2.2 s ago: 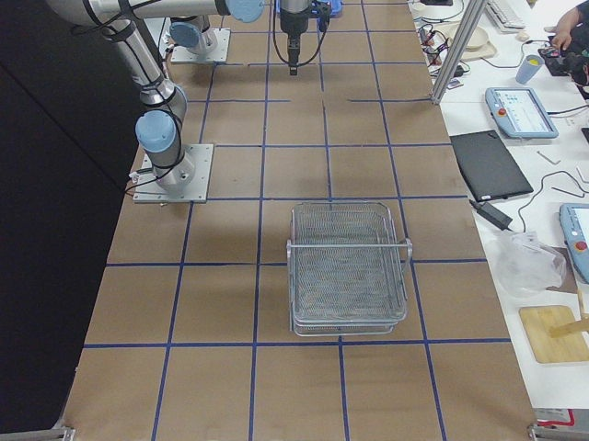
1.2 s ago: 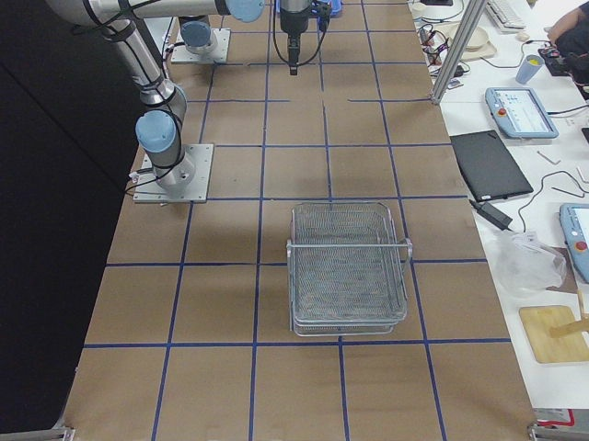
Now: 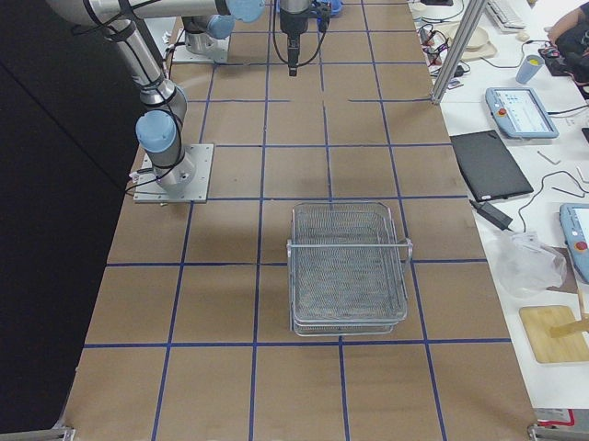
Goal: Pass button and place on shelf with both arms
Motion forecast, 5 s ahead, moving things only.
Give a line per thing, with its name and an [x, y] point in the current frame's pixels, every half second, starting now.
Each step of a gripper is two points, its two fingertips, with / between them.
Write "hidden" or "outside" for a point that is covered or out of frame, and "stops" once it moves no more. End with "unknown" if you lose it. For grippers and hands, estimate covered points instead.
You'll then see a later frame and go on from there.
robot's left gripper: outside outside/[315, 6] [319, 2]/[315, 8] [319, 2]/[317, 6] outside outside [306, 10]/[298, 12] [292, 25]/[282, 26] stops
robot's right gripper: [294, 57]/[293, 75] [294, 57]/[293, 75] [296, 57]/[294, 76] [298, 60]/[295, 78] [302, 55]/[291, 74] [306, 43]/[285, 61] [317, 36]/[290, 46] [330, 41]/[303, 46] [332, 48]/[305, 49] [320, 44]/[294, 44] [311, 36]/[286, 38]

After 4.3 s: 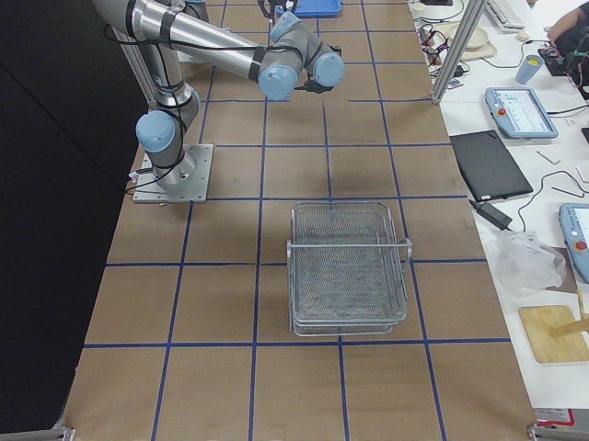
robot's right gripper: [326, 47]/[300, 48] [316, 40]/[290, 42] [305, 33]/[280, 35] [298, 32]/[273, 35] [301, 32]/[277, 35] [304, 30]/[279, 33] [307, 29]/[282, 32] [305, 30]/[280, 33] [304, 30]/[279, 33] [301, 30]/[280, 32] [295, 30]/[283, 31]

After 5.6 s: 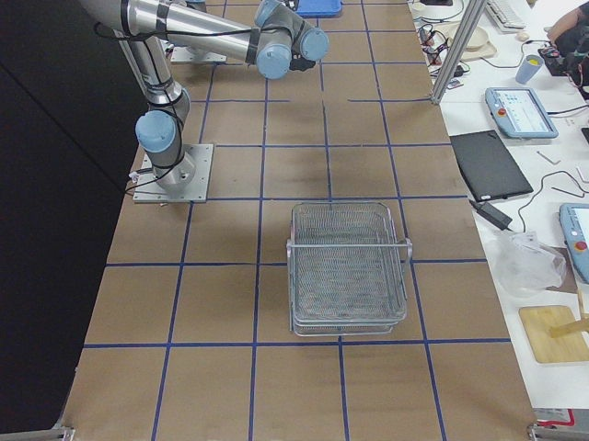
red push button: hidden hidden hidden [305, 77] [321, 138] [330, 166] [337, 190] [345, 214] [345, 218] stops
robot's left gripper: [290, 26]/[279, 27] [296, 21]/[272, 24] [307, 10]/[284, 14] outside outside outside outside outside outside stops
robot's right gripper: [295, 29]/[283, 30] [295, 29]/[284, 30] [300, 36]/[289, 38] [314, 66]/[305, 73] [326, 122]/[323, 133] [339, 172]/[338, 184] [345, 195]/[344, 208] [348, 203]/[347, 216] [348, 199]/[345, 221] [340, 181]/[336, 210] [325, 137]/[319, 164]

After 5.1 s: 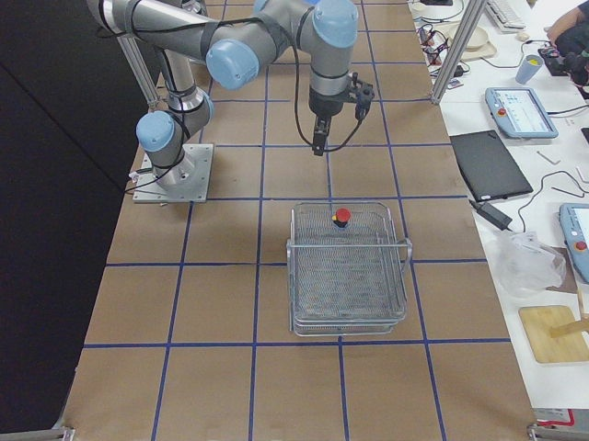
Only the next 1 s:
robot's right gripper: [324, 128]/[318, 154] [311, 80]/[308, 101] [293, 61]/[293, 80]

